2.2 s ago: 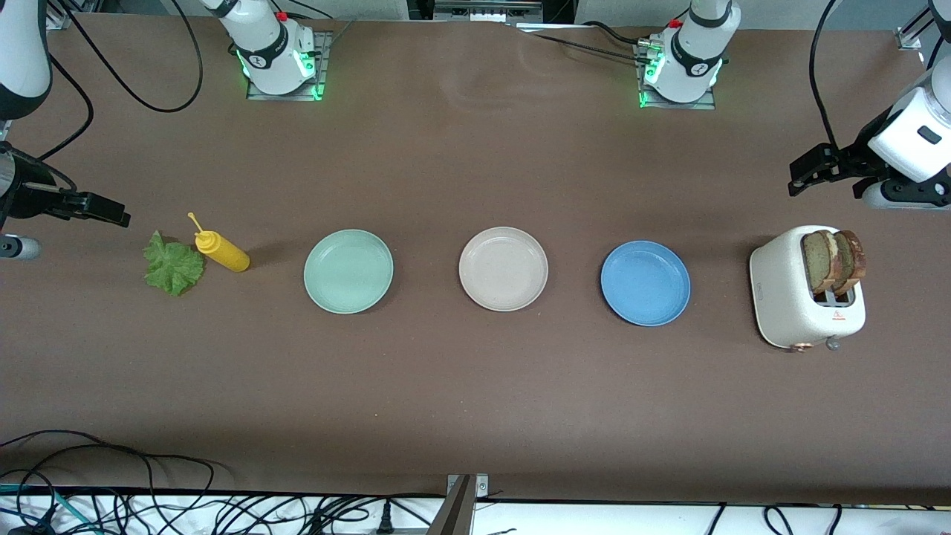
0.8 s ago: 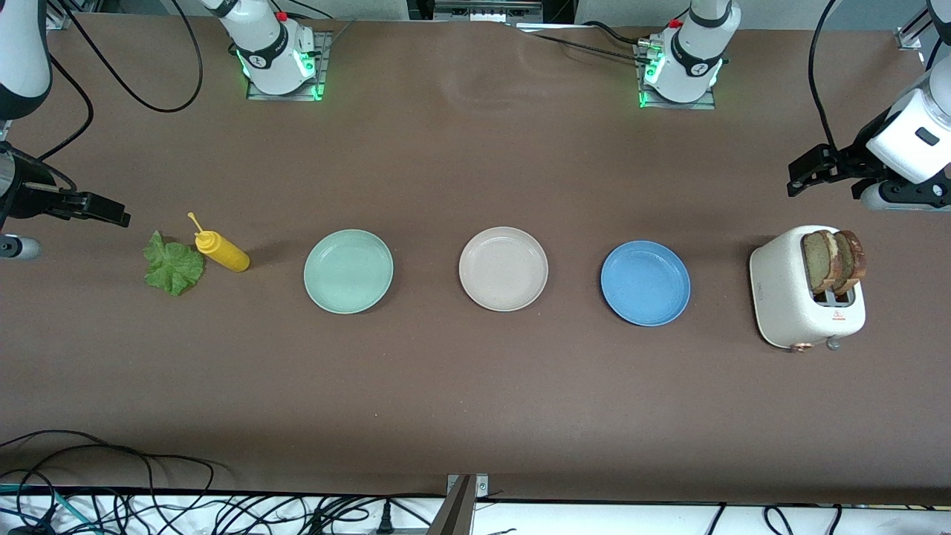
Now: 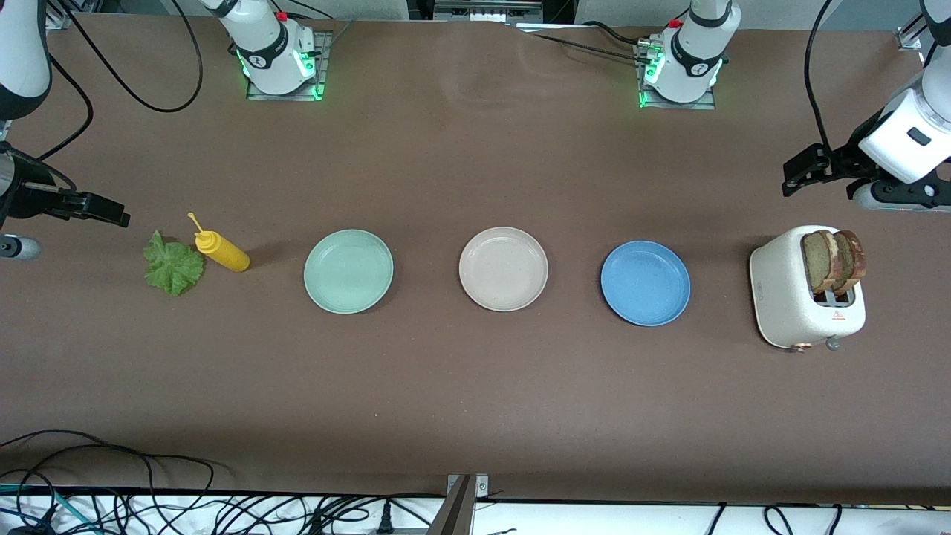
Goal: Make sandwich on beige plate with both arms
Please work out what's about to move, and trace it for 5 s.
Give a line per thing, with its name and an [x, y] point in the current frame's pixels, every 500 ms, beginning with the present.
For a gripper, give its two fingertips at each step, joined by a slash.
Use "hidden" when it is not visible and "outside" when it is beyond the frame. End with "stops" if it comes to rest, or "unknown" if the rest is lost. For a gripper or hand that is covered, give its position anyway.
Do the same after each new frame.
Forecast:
robot's left gripper: [787, 190]/[846, 193] [770, 188]/[829, 193] [775, 185]/[834, 190] [775, 177]/[834, 183] [775, 183]/[833, 188] [774, 178]/[833, 184] [785, 154]/[845, 159] [799, 156]/[858, 160] [787, 161]/[844, 171] [798, 165]/[856, 173] [811, 218]/[867, 226]

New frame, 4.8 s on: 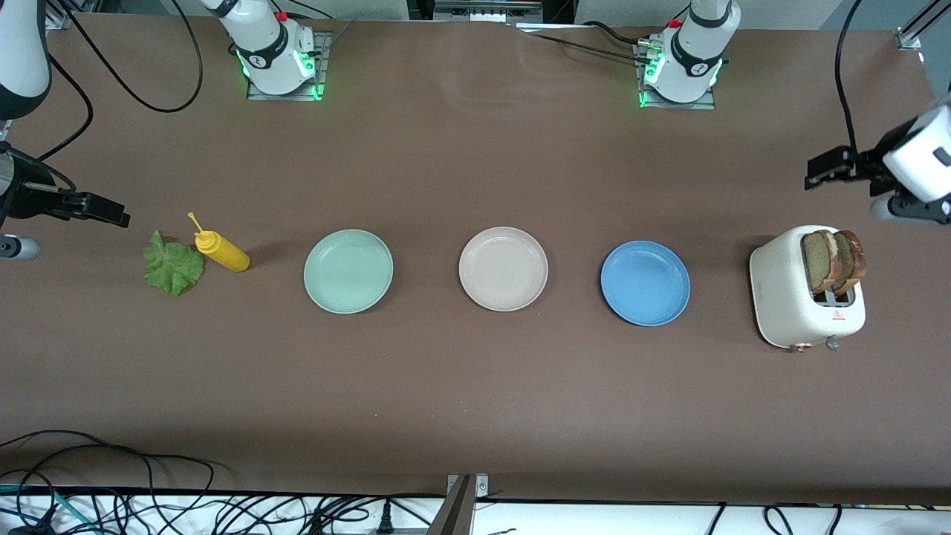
bread slice: [813, 266] [813, 266] [813, 266] [813, 266] [826, 257] [813, 249] [717, 248] [621, 247] [568, 251] [538, 257] [508, 263]
robot's left gripper: [809, 184]/[869, 189] [811, 252]/[862, 261] [805, 258]/[852, 265] [800, 254]/[834, 259] [830, 251]/[837, 252] [866, 217]/[872, 218] [799, 209]/[804, 211] [639, 224]/[643, 225] [549, 243]/[552, 244] [518, 246]/[521, 247] [510, 255]/[520, 260]
robot's right gripper: [71, 215]/[124, 222] [71, 215]/[124, 222] [71, 215]/[124, 222] [71, 215]/[124, 222] [71, 215]/[124, 222] [71, 215]/[125, 222] [71, 215]/[125, 222] [71, 215]/[125, 222] [69, 215]/[122, 222] [40, 218]/[91, 229] [82, 242]/[128, 253]

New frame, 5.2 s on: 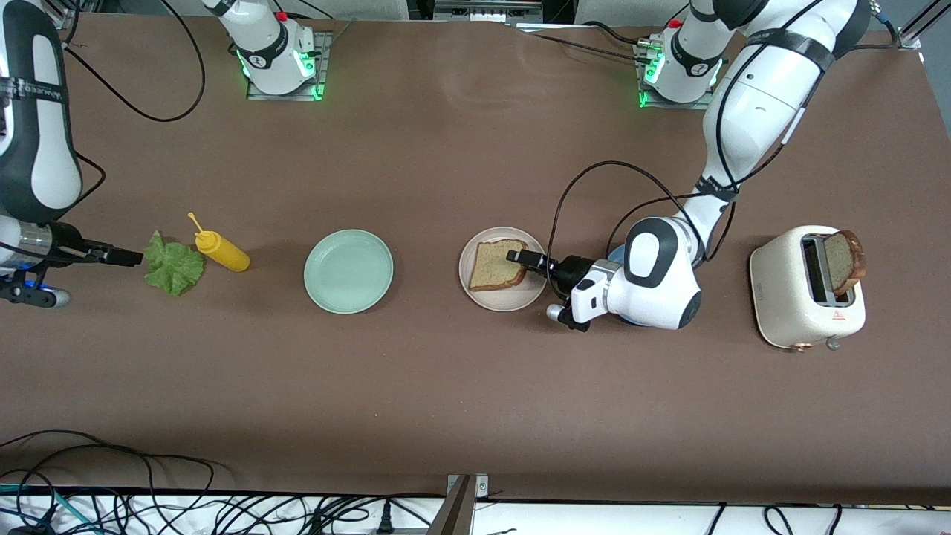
green lettuce leaf: [172, 265] [172, 265] [172, 265] [172, 265] [171, 263] [158, 265] [151, 276] [167, 284] [239, 292] [380, 302] [459, 299]
robot's left gripper: [509, 254]/[524, 263] [531, 265]/[554, 280] [584, 273]/[615, 292] [653, 247]/[703, 258] [750, 201]/[815, 206] [734, 183]/[793, 188] [740, 180]/[798, 184] [741, 176]/[799, 179] stops
robot's right gripper: [94, 247]/[137, 258] [122, 244]/[162, 253] [140, 240]/[177, 247] [144, 242]/[180, 247] [155, 243]/[176, 246] [161, 248]/[162, 248] [121, 251]/[122, 251] [111, 252]/[113, 252] [256, 264]/[258, 265] [399, 283]/[400, 284] [482, 278]/[483, 280]

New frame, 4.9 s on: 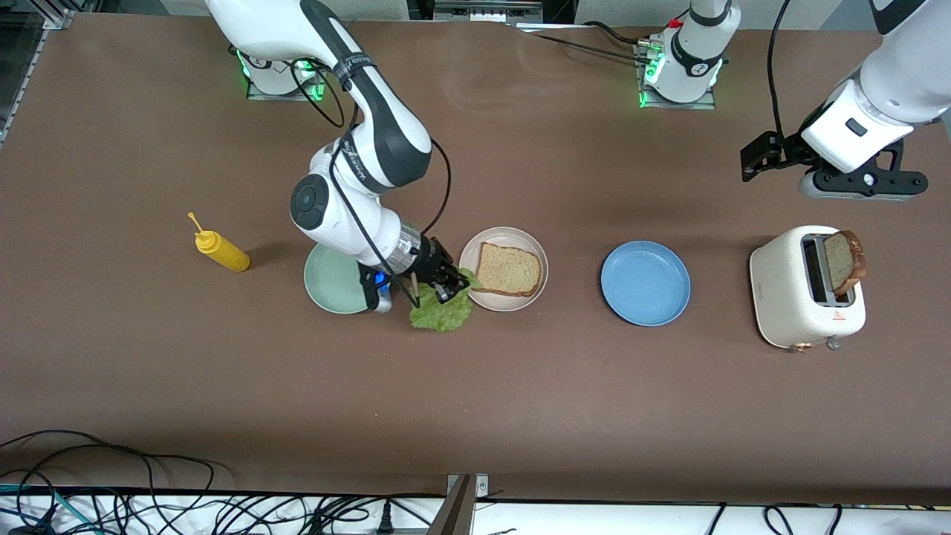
green lettuce leaf: [441, 305] [507, 282] [506, 277] [506, 271] [505, 267] [503, 269] stops
robot's right gripper: [467, 283]/[467, 285] [529, 267]/[530, 269] [540, 256]/[541, 257] [527, 252]/[528, 253] [524, 253]/[525, 254] [523, 255]/[523, 257] [522, 258]/[523, 260] [520, 256]/[523, 272] [514, 239]/[522, 277] [374, 213]/[392, 257] [230, 185]/[260, 219]

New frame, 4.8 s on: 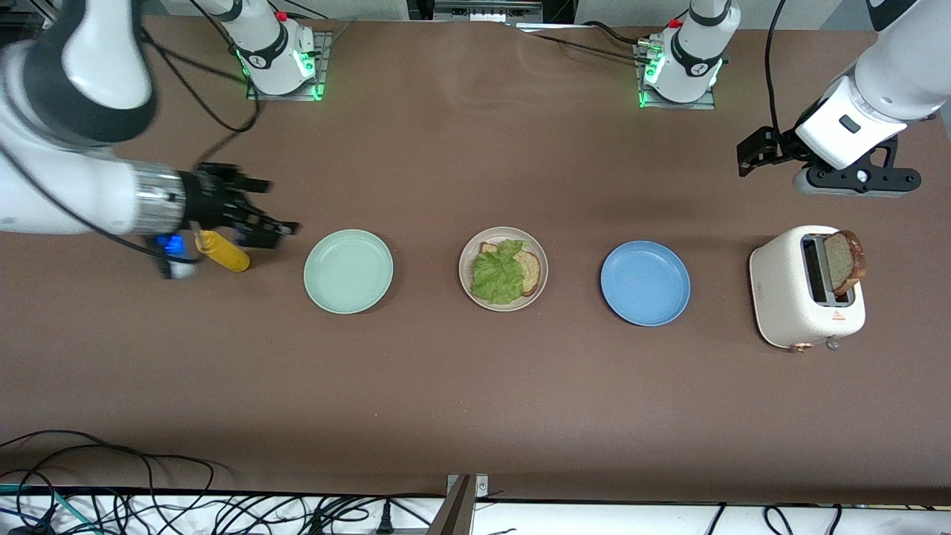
robot's left gripper: [743, 170]/[801, 173] [742, 169]/[800, 172] [771, 170]/[831, 178] [793, 171]/[855, 180] [797, 172]/[861, 181] [811, 173]/[875, 184] [807, 174]/[870, 185] [807, 173]/[872, 184] [798, 175]/[862, 187] stops
robot's right gripper: [260, 187]/[287, 225] [230, 185]/[260, 219] [230, 185]/[260, 219] [208, 184]/[242, 214] [205, 186]/[239, 215] [203, 188]/[238, 215] [180, 204]/[221, 222] [180, 204]/[221, 222] [162, 212]/[207, 221] [159, 213]/[205, 221] [74, 211]/[121, 208]

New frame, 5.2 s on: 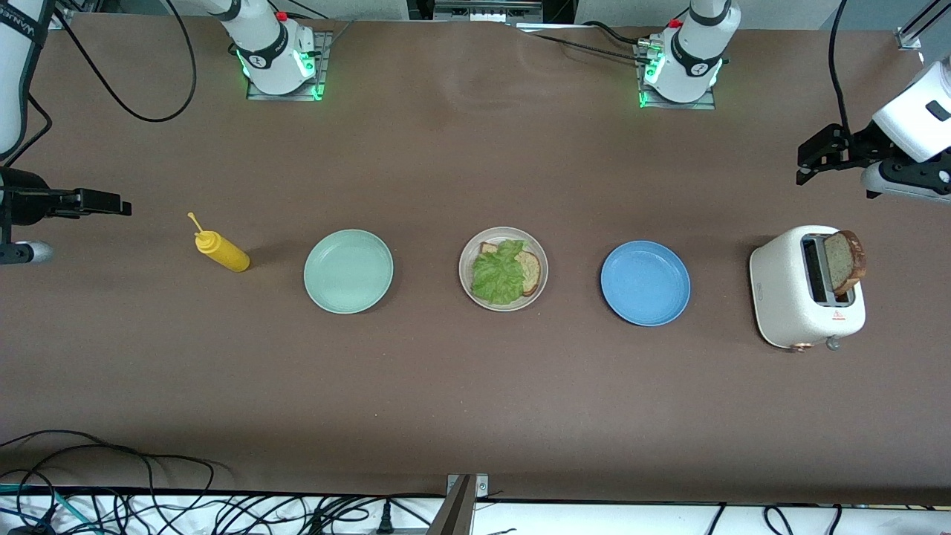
robot's right gripper: [80, 212]/[127, 209] [65, 216]/[108, 208] [91, 237]/[118, 214] [119, 254]/[135, 219] [157, 268]/[167, 230] [176, 271]/[182, 232] [185, 274]/[192, 235] [201, 270]/[207, 232] [216, 265]/[219, 227] [225, 265]/[227, 227] [237, 262]/[238, 247]

